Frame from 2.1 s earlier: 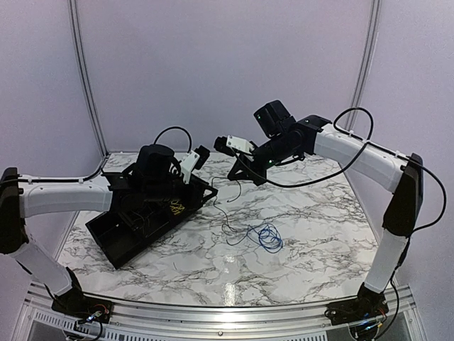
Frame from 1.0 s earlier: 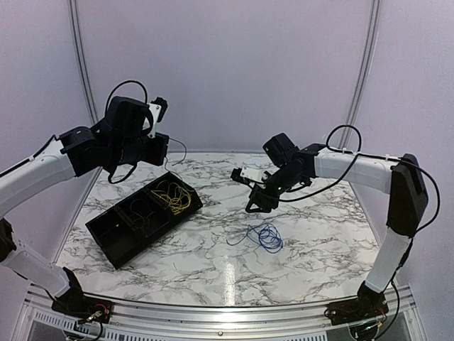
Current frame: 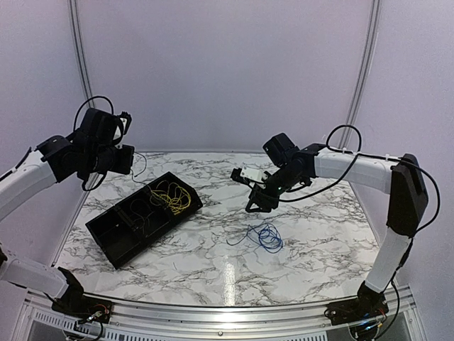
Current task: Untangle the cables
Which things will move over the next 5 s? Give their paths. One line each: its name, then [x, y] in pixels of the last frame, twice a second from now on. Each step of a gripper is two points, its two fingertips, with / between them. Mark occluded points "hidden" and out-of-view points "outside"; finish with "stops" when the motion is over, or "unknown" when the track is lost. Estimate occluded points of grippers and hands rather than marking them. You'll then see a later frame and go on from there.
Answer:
thin black cable: [144, 186] [136, 195] [146, 211] [147, 217] [147, 217] [147, 217] [147, 217] [147, 217] hidden hidden hidden
thin blue cable: [261, 237] [261, 237] [261, 237] [261, 237] [261, 237] [259, 234] [253, 222] [243, 191] [250, 180] [271, 153] [278, 154]
thin blue cable: [268, 238] [268, 238] [268, 238] [268, 238] [268, 238] [265, 237] [259, 228] [247, 204] [250, 214] [263, 220] [266, 226]
robot's left gripper: [127, 156]/[128, 156] [124, 160]/[124, 160] [135, 200]/[136, 200] [147, 215]/[147, 215] [131, 190]/[152, 192] [121, 157]/[150, 154] [157, 160]/[176, 163] [209, 175]/[226, 184] [253, 201]/[259, 203] [269, 200]/[270, 200] [252, 245]/[258, 248]
robot's right gripper: [247, 210]/[251, 199] [247, 210]/[250, 199] [248, 212]/[251, 200] [250, 212]/[253, 201] [260, 226]/[258, 213] [252, 231]/[248, 220] [236, 193]/[236, 193] [237, 164]/[237, 163] [235, 129]/[235, 129] [277, 59]/[277, 59] outside

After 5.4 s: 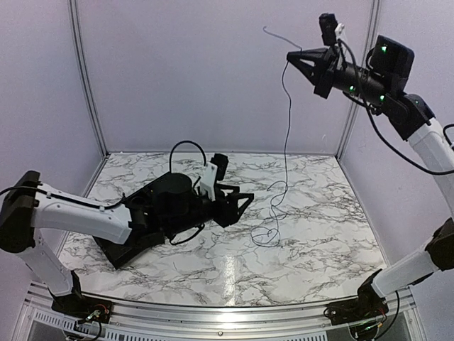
thin blue cable: [282, 155] [271, 169] [266, 174] [262, 176] [245, 182] [237, 182] [230, 179] [200, 154] [168, 128] [190, 173] [231, 204]
thin blue cable: [268, 230] [261, 232] [260, 232] [259, 232] [257, 234] [255, 233] [253, 232] [260, 229] [268, 227] stops
robot's left gripper: [239, 190]/[253, 197] [238, 133]/[262, 142] [261, 133]/[269, 136] [265, 134]/[266, 134] [237, 149]/[237, 149] [227, 152]/[227, 152] [220, 152]/[220, 152] [129, 19]/[129, 18] [137, 62]/[138, 62] [191, 134]/[192, 134] [236, 171]/[236, 171]
robot's right gripper: [289, 55]/[289, 55] [274, 98]/[274, 98] [269, 105]/[269, 105] [267, 117]/[270, 109] [272, 215]/[277, 200] [264, 235]/[268, 222] [256, 232]/[256, 231] [274, 228]/[274, 228] [276, 229]/[279, 223] [277, 202]/[282, 190] [276, 206]/[279, 194]

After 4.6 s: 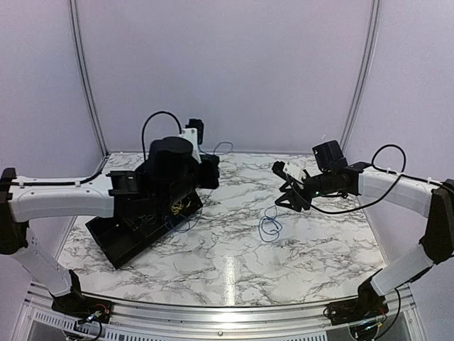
thin blue cable: [201, 192] [242, 208] [239, 226] [233, 236] [232, 237] [232, 228] [231, 212] [218, 195] [159, 162] [114, 147] [100, 145]
robot's left gripper: [217, 159]/[217, 159] [231, 188]/[232, 188] [222, 209]/[223, 209] [210, 221]/[210, 221] [210, 223]/[211, 223] [211, 223]/[211, 223] [197, 230]/[197, 230] [165, 226]/[165, 226] [97, 147]/[98, 147] [95, 93]/[95, 92] [71, 88]/[72, 88]
robot's right gripper: [277, 203]/[281, 190] [274, 209]/[277, 197] [261, 236]/[260, 228] [256, 243]/[255, 238] [249, 252]/[248, 243] [244, 250]/[244, 250] [264, 154]/[264, 154] [292, 139]/[292, 139] [258, 157]/[258, 156] [230, 185]/[229, 177] [233, 196]/[232, 188]

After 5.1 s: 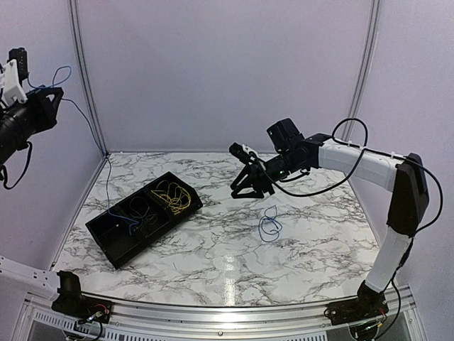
thin blue cable: [96, 144] [83, 161] [87, 179] [80, 159] [103, 199] [115, 221] [116, 232] [119, 237] [121, 237] [119, 238] [116, 238]
robot's left gripper: [63, 91]/[63, 91] [57, 122]/[57, 122] [61, 133]/[61, 133] [63, 112]/[63, 112] [77, 163]/[77, 163] [100, 198]/[100, 198] [101, 218]/[101, 218] [98, 234]/[98, 234] [110, 231]/[111, 231] [110, 236]/[111, 236] [104, 240]/[112, 237]
robot's right gripper: [233, 196]/[232, 188] [234, 199]/[233, 191] [235, 201]/[234, 194] [235, 203]/[235, 195] [236, 205]/[235, 197] [237, 209]/[237, 201] [237, 211]/[237, 203] [237, 211]/[237, 203] [237, 211]/[237, 203] [239, 214]/[239, 206] [240, 215]/[240, 207]

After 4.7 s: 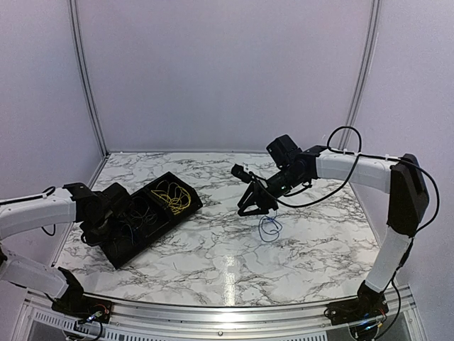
thin blue cable: [270, 226] [270, 226] [270, 226] [270, 226] [265, 222] [257, 213] [245, 201] [241, 192] [242, 168] [283, 128] [299, 141]
robot's left gripper: [106, 237]/[106, 237] [104, 235]/[119, 230] [105, 205]/[124, 198] [172, 178]/[190, 178] [202, 185]/[220, 185] [206, 180]/[223, 179] [222, 189]/[240, 194] [229, 166]/[245, 168] [236, 171]/[246, 171] [233, 203]/[240, 204] [221, 211]/[233, 213]
robot's right gripper: [239, 214]/[239, 207] [240, 215]/[240, 208] [242, 213]/[242, 207] [277, 192]/[280, 187] [283, 209]/[283, 200] [270, 207]/[270, 206] [255, 173]/[255, 173] [249, 162]/[250, 162] [253, 136]/[253, 136] [272, 50]/[272, 50] [277, 82]/[277, 82]

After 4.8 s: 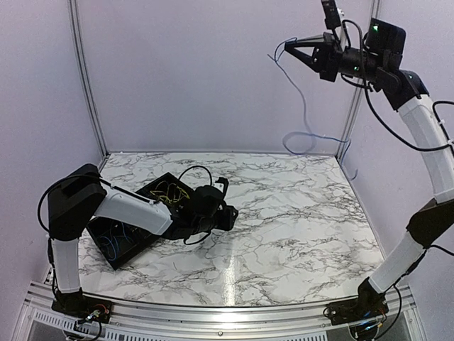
thin blue cable: [309, 119] [279, 187] [259, 221] [248, 222] [250, 222] [250, 222] [248, 218] [222, 213] [172, 212] [124, 207] [105, 216]
robot's left gripper: [227, 212]/[237, 213] [198, 192]/[212, 192] [216, 202]/[231, 207] [220, 217]/[236, 222] [220, 211]/[237, 212] [232, 223]/[245, 228] [243, 216]/[248, 218] [220, 205]/[220, 206] [167, 185]/[167, 186] [98, 159]/[98, 159] [87, 184]/[87, 184]
robot's right gripper: [284, 48]/[284, 47] [266, 157]/[266, 157] [254, 183]/[254, 183] [254, 197]/[254, 197] [253, 196]/[254, 196] [253, 194]/[253, 194] [253, 194]/[253, 194] [265, 199]/[268, 195] [265, 201]/[268, 197] [258, 204]/[261, 200] [256, 206]/[259, 201]

